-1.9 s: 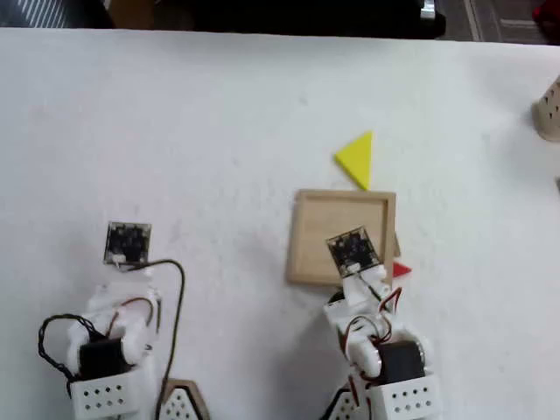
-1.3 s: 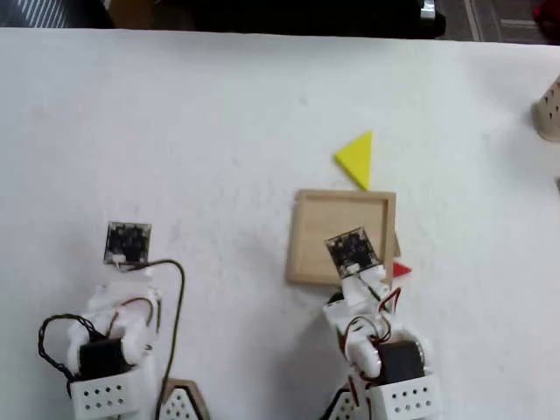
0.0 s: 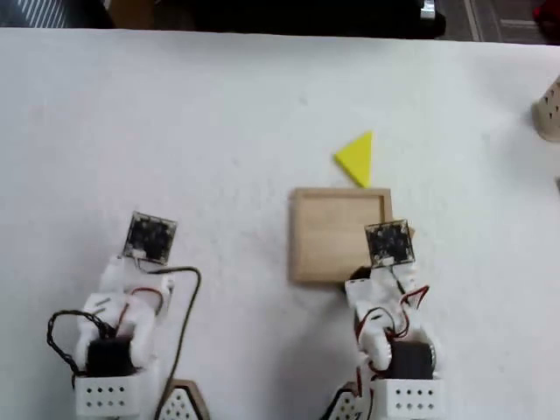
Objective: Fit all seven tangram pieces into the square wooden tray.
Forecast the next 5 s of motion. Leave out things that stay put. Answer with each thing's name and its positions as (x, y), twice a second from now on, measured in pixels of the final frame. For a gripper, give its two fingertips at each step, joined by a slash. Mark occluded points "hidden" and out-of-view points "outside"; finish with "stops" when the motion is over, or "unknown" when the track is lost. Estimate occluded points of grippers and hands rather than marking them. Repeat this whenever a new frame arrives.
square wooden tray: (341, 235) (341, 235) (341, 235) (341, 235) (324, 234) (294, 232) (284, 231) (274, 229) stops
purple triangle: (365, 299) (365, 299) (365, 299) (365, 299) (365, 299) (365, 299) (365, 299) (365, 299) (363, 296) (360, 290) (357, 285)
large red triangle: hidden hidden hidden (367, 262) (367, 262) (367, 262) (367, 262) (366, 262) (366, 259) (368, 255) (369, 251)
left gripper: (146, 299)/(162, 300) (168, 254)/(198, 251) (209, 225)/(246, 222) (265, 224)/(296, 226) (272, 225)/(293, 227) (246, 221)/(264, 223) (234, 220)/(257, 221) (223, 220)/(250, 219) (212, 217)/(242, 215) (201, 212)/(235, 208) (191, 207)/(228, 202)
right gripper: (356, 277)/(387, 280) (369, 282)/(394, 281) (382, 284)/(405, 282) (389, 283)/(413, 283) (389, 283)/(413, 283) (390, 281)/(414, 282) (392, 278)/(417, 280) (395, 274)/(420, 279) (388, 279)/(413, 278) (375, 290)/(398, 277) (362, 300)/(384, 276)

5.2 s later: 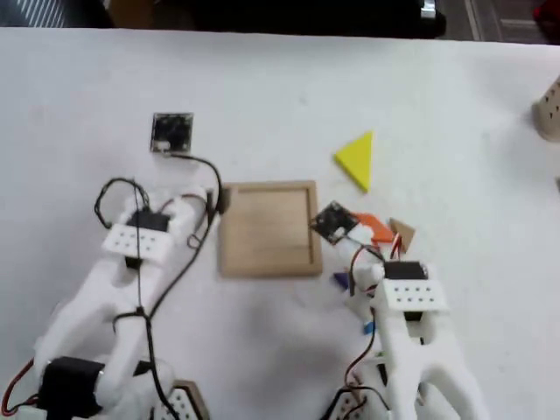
purple triangle: (356, 283) (356, 281) (355, 280) (356, 279) (357, 279) (358, 280) (360, 281) hidden hidden hidden (267, 226)
left gripper: (186, 206)/(225, 199) (186, 206)/(225, 199) (186, 206)/(225, 199) (186, 206)/(225, 199) (186, 206)/(225, 199) (186, 206)/(225, 199) (185, 206)/(223, 199) (173, 205)/(213, 196) (152, 203)/(192, 190) stops
right gripper: (357, 304)/(378, 276) (356, 307)/(377, 273) (352, 305)/(375, 269) (347, 297)/(372, 266) (349, 292)/(370, 266) (352, 293)/(368, 270) (352, 287)/(368, 267) (337, 269)/(354, 249) (273, 247)/(293, 231) (266, 238)/(288, 223) (259, 229)/(282, 215)

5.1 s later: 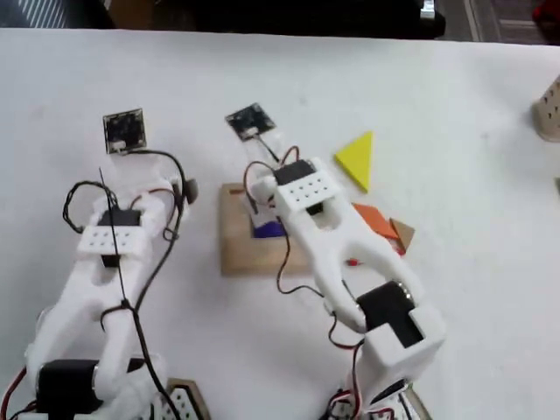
purple triangle: (267, 226) (263, 233) (252, 254) (242, 255) stops
orange parallelogram: (373, 220) (373, 220) (373, 220) (373, 220) (373, 220) hidden (373, 220) hidden (365, 229) (323, 228) (265, 230)
large red triangle: (366, 243) (366, 243) (366, 243) (366, 243) (366, 243) (366, 243) (365, 244) (360, 250) stops
right gripper: (257, 228)/(281, 213) (266, 223)/(282, 212) (254, 248)/(268, 234) (252, 250)/(267, 237) (297, 242)/(316, 229) (356, 244)/(379, 230) (364, 235)/(387, 218) (353, 228)/(379, 213) (348, 228)/(369, 213) (307, 228)/(328, 215) (250, 239)/(270, 222)

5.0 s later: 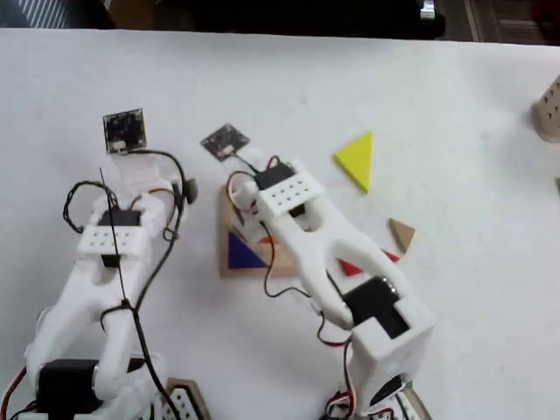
square wooden tray: (270, 230) (270, 230) (270, 230) (270, 230) (270, 230) (270, 230) (270, 230) (266, 229) (261, 227) (256, 225) (253, 224)
purple triangle: (242, 255) (242, 255) (242, 255) (242, 255) (242, 255) (242, 255) hidden hidden hidden (230, 250) (228, 250)
orange parallelogram: (265, 230) (264, 223) (265, 221) (265, 221) (265, 221) (266, 220) (263, 216) hidden hidden hidden (230, 223)
left gripper: (152, 203)/(192, 190) (154, 203)/(194, 190) (168, 205)/(198, 196) (199, 212)/(222, 207) (235, 222)/(258, 220) (266, 231)/(283, 232) (279, 239)/(290, 241) (271, 234)/(283, 236) (261, 225)/(276, 226) (251, 216)/(269, 216) (235, 208)/(251, 207)
right gripper: (250, 239)/(270, 222) (253, 231)/(275, 215) (314, 244)/(339, 230) (361, 269)/(386, 258) (375, 295)/(399, 284) (381, 305)/(404, 295) stops

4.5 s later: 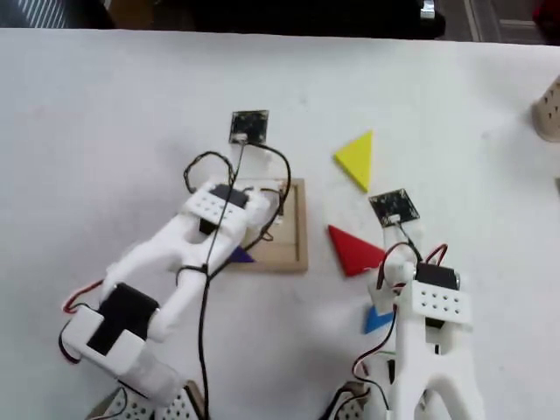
orange parallelogram: hidden (230, 223) hidden hidden hidden (219, 215) hidden (219, 215) stops
left gripper: (251, 216)/(269, 216) (235, 208)/(251, 207) (235, 215)/(250, 214) (247, 232)/(260, 232) (235, 228)/(248, 228) (218, 216)/(233, 214) (174, 227)/(192, 222) (145, 234)/(164, 226) stops
right gripper: (381, 305)/(404, 295) (381, 305)/(404, 295) (381, 305)/(404, 295) (381, 305)/(404, 295) (381, 305)/(404, 295) (381, 305)/(404, 295) (383, 297)/(407, 287) (371, 293)/(397, 281) (358, 309)/(383, 291) (370, 326)/(392, 307) (373, 320)/(396, 305)

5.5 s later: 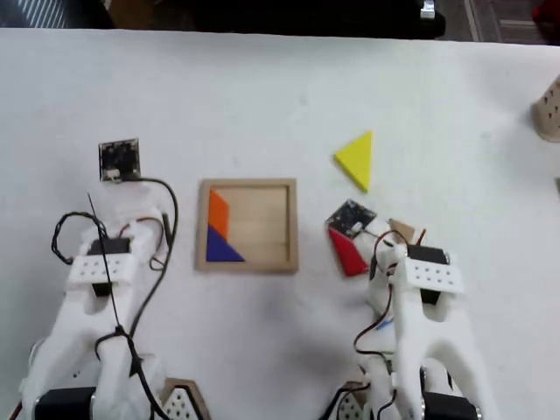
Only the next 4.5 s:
small blue triangle: (388, 317) (392, 320) (397, 327) (402, 339) (411, 346) (417, 348) (422, 337) (428, 319) (427, 311) (426, 305)
right gripper: (377, 315)/(400, 304) (384, 316)/(407, 306) (388, 318)/(411, 310) (395, 326)/(416, 319) (416, 331)/(434, 327) (427, 337)/(443, 333) (428, 330)/(443, 325) (430, 312)/(446, 308) (434, 299)/(449, 299) (436, 291)/(452, 294)

